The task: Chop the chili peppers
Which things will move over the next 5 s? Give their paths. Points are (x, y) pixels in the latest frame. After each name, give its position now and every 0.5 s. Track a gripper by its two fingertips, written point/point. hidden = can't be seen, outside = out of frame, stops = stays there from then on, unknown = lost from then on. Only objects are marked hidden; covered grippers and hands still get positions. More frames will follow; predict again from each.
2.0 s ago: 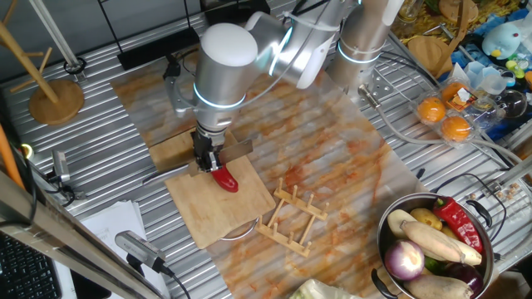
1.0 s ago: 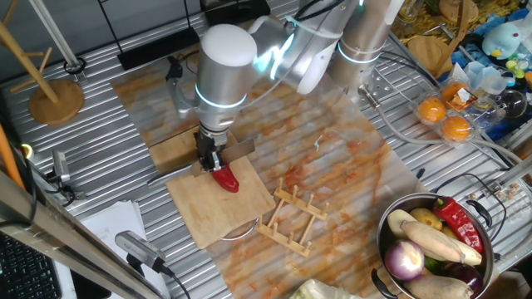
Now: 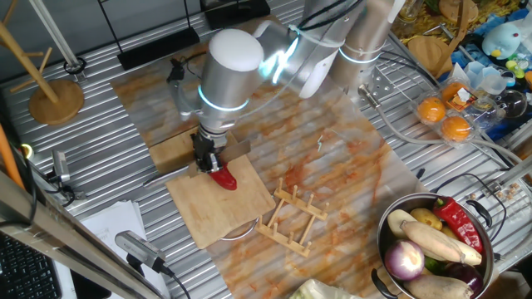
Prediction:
steel kitchen knife: (207, 163) (204, 160) (200, 157) (197, 154) (193, 151) (190, 148) (186, 145) (183, 142) (179, 139) (176, 136) (172, 133)
wooden cutting board: (212, 184) (209, 182) (207, 179) (204, 176) (201, 174) (199, 171) (196, 168) (193, 166) (191, 163) (188, 160) (185, 158)
red chili pepper: (219, 173) (215, 171) (211, 169) (206, 166) (202, 164) (198, 162) (193, 160) (189, 158) (185, 156) (180, 154) (176, 152)
gripper: (201, 169)/(200, 169) (194, 176)/(194, 175) (185, 185)/(185, 185) (181, 185)/(181, 185) (172, 182)/(172, 182) (161, 176)/(161, 175) (149, 164)/(149, 164) (141, 151)/(141, 150) (134, 140)/(134, 140) (130, 133)/(130, 133) (128, 130)/(128, 130)

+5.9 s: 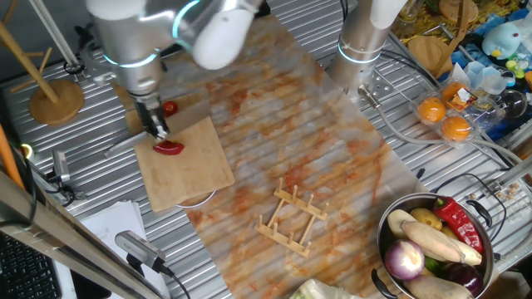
steel kitchen knife: (166, 128) (190, 133) (224, 140) (234, 140) (229, 137) (212, 131) (195, 126) (186, 125) (183, 126) stops
gripper: (160, 139)/(160, 138) (188, 144)/(188, 144) (220, 150)/(219, 150) (231, 152)/(231, 151) (224, 149)/(224, 148) (211, 142)/(211, 142) (189, 139)/(188, 139) (181, 138)/(180, 138) stops

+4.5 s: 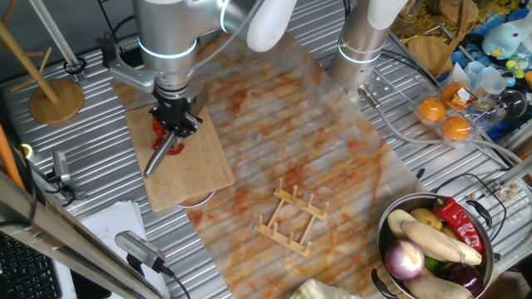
steel kitchen knife: (180, 127) (180, 127) (180, 127) (174, 127) (165, 128) (156, 128) (155, 130) (157, 133) (162, 131) (160, 136) (157, 143)
gripper: (178, 139)/(178, 139) (177, 140)/(177, 140) (177, 140)/(177, 140) (177, 136)/(177, 136) (154, 132)/(153, 132) (149, 138)/(149, 138) (156, 145)/(155, 145) (155, 147)/(155, 147) (161, 144)/(160, 144) (159, 147)/(159, 147) (158, 154)/(157, 154)

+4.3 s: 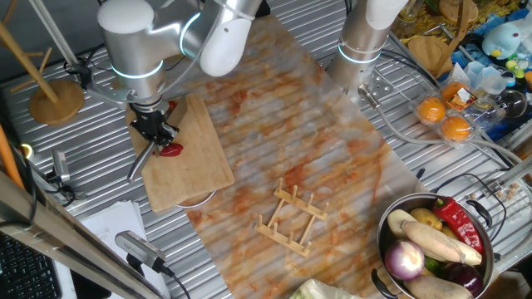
steel kitchen knife: (161, 133) (158, 140) (156, 145) (160, 142) (162, 139) (163, 139) (161, 144) (160, 146) (163, 142) stops
red chili pepper: (168, 149) (167, 151) (166, 152) (170, 149) (172, 146) (173, 145) (171, 146) (171, 145) (173, 142) stops
gripper: (160, 147)/(159, 147) (157, 152)/(157, 152) (155, 158)/(154, 158) (160, 153)/(160, 153) (163, 151)/(163, 151) (162, 152)/(162, 152) (158, 159)/(158, 159) (159, 159)/(159, 158) (162, 153)/(161, 152) stops

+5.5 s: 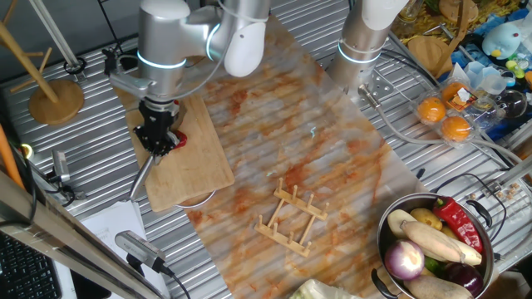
gripper: (156, 161)/(156, 160) (156, 159)/(156, 159) (158, 159)/(155, 157) (160, 156)/(154, 153) (160, 153)/(154, 150) (159, 149)/(158, 148) (161, 149)/(155, 146) (162, 149)/(156, 146) (166, 147)/(161, 144) stops

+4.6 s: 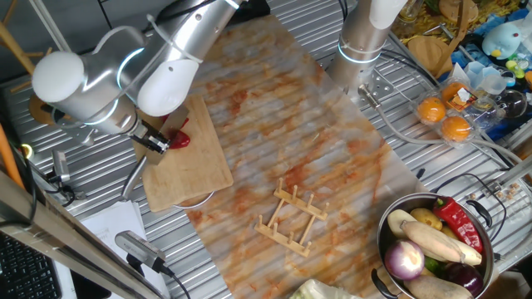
steel kitchen knife: (158, 145) (158, 142) (159, 139) (164, 133) (170, 128) (170, 131) (169, 133) (165, 147) stops
gripper: (164, 146)/(163, 146) (164, 146)/(163, 146) (164, 144)/(163, 144) (167, 138)/(166, 138) (175, 131)/(175, 131) (174, 135)/(173, 135) (172, 139)/(172, 139) (170, 150)/(170, 150) (169, 153)/(169, 153) (174, 149)/(174, 149) (173, 150)/(173, 150)

